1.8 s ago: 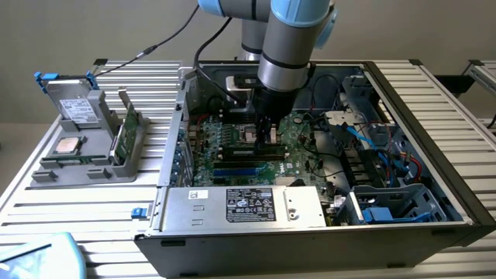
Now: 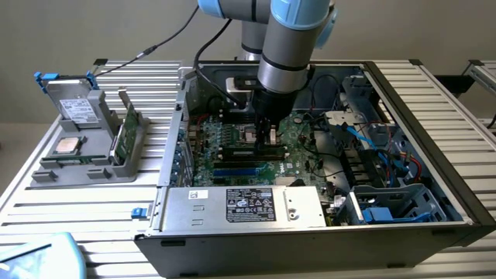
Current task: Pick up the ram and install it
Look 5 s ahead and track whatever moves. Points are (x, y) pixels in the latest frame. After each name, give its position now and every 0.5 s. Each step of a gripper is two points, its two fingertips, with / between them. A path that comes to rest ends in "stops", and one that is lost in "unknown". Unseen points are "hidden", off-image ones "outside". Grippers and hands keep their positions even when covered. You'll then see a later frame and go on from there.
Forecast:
gripper: (258, 151)/(259, 153) (258, 151)/(259, 153) (258, 152)/(259, 153) (258, 152)/(259, 153) (258, 149)/(259, 156) (256, 147)/(259, 157) (255, 143)/(257, 154) (255, 139)/(258, 150) (255, 139)/(258, 149) (256, 142)/(257, 146) (257, 144)/(257, 144)

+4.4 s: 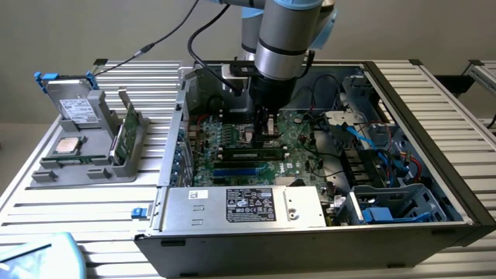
gripper: (256, 141)/(257, 147) (257, 144)/(257, 144) (257, 144)/(257, 144) (257, 144)/(257, 144) (257, 144)/(257, 144) (263, 144)/(263, 144) (272, 144)/(272, 144) stops

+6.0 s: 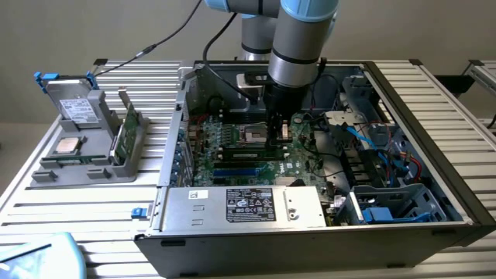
gripper: (270, 148)/(270, 148) (270, 148)/(270, 149) (270, 147)/(270, 147) (261, 147)/(261, 148) (252, 148)/(252, 148) (249, 148)/(249, 148) (249, 149)/(249, 149) (249, 148)/(249, 148) (254, 145)/(254, 145) stops

